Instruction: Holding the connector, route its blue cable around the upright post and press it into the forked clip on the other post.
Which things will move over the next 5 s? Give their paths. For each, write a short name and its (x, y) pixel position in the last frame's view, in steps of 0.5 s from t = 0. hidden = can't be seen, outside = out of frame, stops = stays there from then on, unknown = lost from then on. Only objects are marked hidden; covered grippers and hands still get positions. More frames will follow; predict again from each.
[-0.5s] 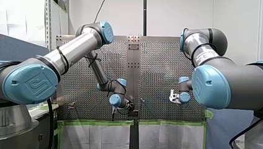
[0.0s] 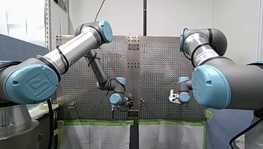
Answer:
thin blue cable with connector: (146, 108) (148, 108) (149, 108) (151, 108) (151, 108) (150, 109) (149, 110) (148, 106) (146, 103) (144, 99) (142, 96)
robot's left gripper: (132, 104) (135, 100) (138, 103) (139, 103) (140, 103) (139, 107) (135, 112) (134, 104) (130, 98) (127, 92) (123, 89)
robot's right gripper: (182, 100) (182, 100) (182, 100) (182, 100) (181, 100) (181, 100) (180, 100) (180, 101) (182, 102) (180, 99) (177, 95)

